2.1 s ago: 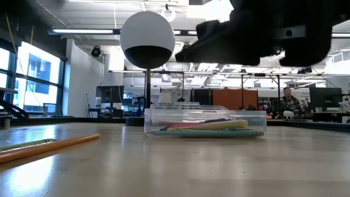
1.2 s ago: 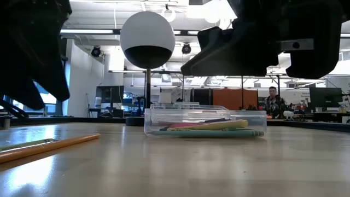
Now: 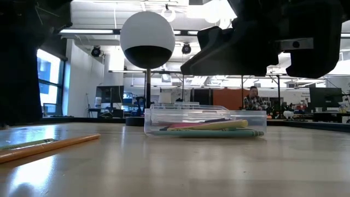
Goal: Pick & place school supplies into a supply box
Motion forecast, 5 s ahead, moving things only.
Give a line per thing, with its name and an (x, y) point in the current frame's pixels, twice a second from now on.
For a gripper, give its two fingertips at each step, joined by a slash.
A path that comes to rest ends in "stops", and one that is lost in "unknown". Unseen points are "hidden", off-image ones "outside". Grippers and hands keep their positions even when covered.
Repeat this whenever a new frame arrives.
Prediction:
orange pencil: (44, 148) (44, 153) (45, 159) (47, 161) stops
green crayon: (26, 145) (14, 146) (3, 148) (5, 147) (7, 146) (7, 146) (63, 142) (134, 137) (205, 132) (219, 131) (219, 131)
robot's left gripper: (12, 116)/(35, 111) (12, 139)/(39, 134) outside outside outside outside (9, 155)/(9, 156) (117, 51)/(119, 50) (209, 76)/(213, 75) (213, 100)/(221, 99) (196, 51)/(202, 45)
robot's right gripper: (190, 69)/(185, 68) (190, 69)/(185, 68) (190, 69)/(185, 68) (191, 69)/(185, 68) (191, 69)/(185, 68) (191, 68)/(185, 68) (192, 64)/(186, 65) (200, 60)/(193, 62) (345, 76)/(321, 79) outside/(347, 59) outside/(330, 41)

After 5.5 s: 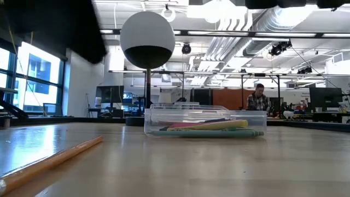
orange pencil: (48, 161) (46, 159) (44, 157) (43, 155) (43, 155) (43, 155) (43, 155) (43, 155) (43, 156) (44, 156) (47, 156)
robot's left gripper: (103, 55)/(110, 46) (93, 129)/(99, 130) (85, 127)/(87, 128) outside outside outside (52, 22)/(9, 9) (95, 83)/(70, 74) (83, 93)/(53, 85) (78, 139)/(43, 138) (58, 45)/(5, 29)

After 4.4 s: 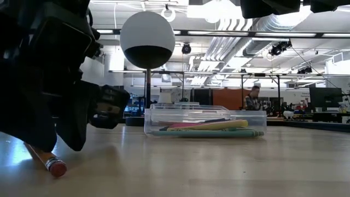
orange pencil: (44, 156) (46, 156) (49, 156) (52, 157) (50, 159) (27, 160) (9, 149) hidden hidden (24, 164) (179, 75)
robot's left gripper: (77, 139)/(42, 138) (66, 61)/(18, 49) (66, 132)/(27, 130) (62, 171)/(20, 175) (85, 188)/(52, 193) (58, 161)/(8, 166) (28, 53)/outside outside outside (23, 177)/(14, 179) (203, 57)/(202, 58)

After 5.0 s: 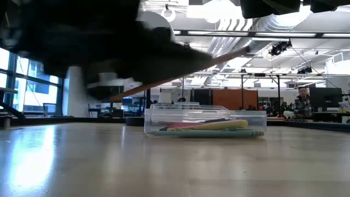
orange pencil: (179, 75) (208, 91) (207, 99) (211, 125) stops
robot's left gripper: (203, 57)/(202, 58) (238, 83)/(239, 83) (234, 91)/(237, 90) (227, 93)/(233, 93) (193, 26)/(195, 22) outside (180, 5)/outside (173, 16)/(178, 10) (163, 60)/(170, 57) (157, 87)/(157, 87) (159, 95)/(160, 94)
robot's right gripper: outside outside outside outside outside outside outside outside (236, 43)/(236, 46) (234, 90)/(234, 91) (235, 104)/(235, 104)

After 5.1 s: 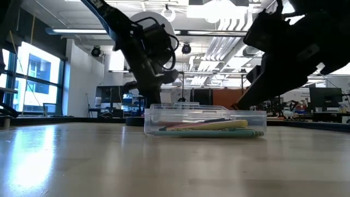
orange pencil: (211, 125) (212, 125) (227, 126) (234, 125) (237, 124) (240, 122) (248, 116) (250, 120) (260, 127) (270, 129) (271, 130)
green crayon: (219, 131) (220, 131) (238, 132) (246, 132) (247, 130) (248, 129) (256, 122) (260, 126) (273, 134) (284, 138) (284, 139)
clear plastic supply box with hinged lid: (206, 121) (207, 121) (224, 119) (232, 115) (234, 111) (236, 107) (245, 100) (251, 101) (262, 96) (268, 94) (268, 95)
robot's left gripper: (158, 100)/(159, 100) (170, 107)/(171, 107) (184, 99)/(184, 99) (203, 79)/(204, 78) (216, 65)/(217, 64) (210, 81)/(210, 80) (213, 80)/(213, 80) (213, 80)/(214, 79) (212, 83)/(213, 82) (214, 79)/(215, 79) (223, 72)/(223, 72)
robot's right gripper: (237, 105)/(237, 105) (242, 106)/(242, 106) (249, 126)/(249, 126) (252, 126)/(252, 126) (256, 125)/(256, 125) (258, 124)/(258, 124) (260, 120)/(260, 120) (301, 124)/(301, 124) outside outside outside

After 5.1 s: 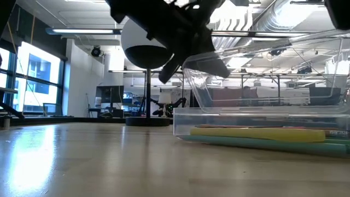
orange pencil: (271, 130) (274, 130) (277, 131) (280, 131) (282, 131) (282, 131) (271, 130) (249, 128) (245, 127) (238, 127) (236, 126)
green crayon: (284, 139) (286, 139) (289, 140) (291, 140) (293, 140) (293, 140) (284, 138) (265, 135) (257, 134) (249, 133) (248, 133)
clear plastic supply box with hinged lid: (268, 95) (269, 106) (271, 117) (273, 124) (276, 123) (276, 123) (269, 123) (256, 121) (249, 121) (241, 120) (239, 120)
robot's left gripper: (226, 69)/(226, 68) (224, 69)/(226, 68) (233, 97)/(233, 97) (236, 94)/(236, 93) (235, 49)/(236, 48) (226, 81)/(226, 81) (215, 94)/(215, 94) (197, 103)/(197, 103) (195, 99)/(195, 99) (192, 88)/(192, 87) (141, 11)/(142, 10)
robot's right gripper: outside outside (305, 83)/(305, 83) (308, 123)/(308, 123) (342, 57)/(342, 57) outside outside (318, 102)/(318, 102) (302, 100)/(302, 100) (299, 87)/(299, 87) (306, 2)/(306, 2)

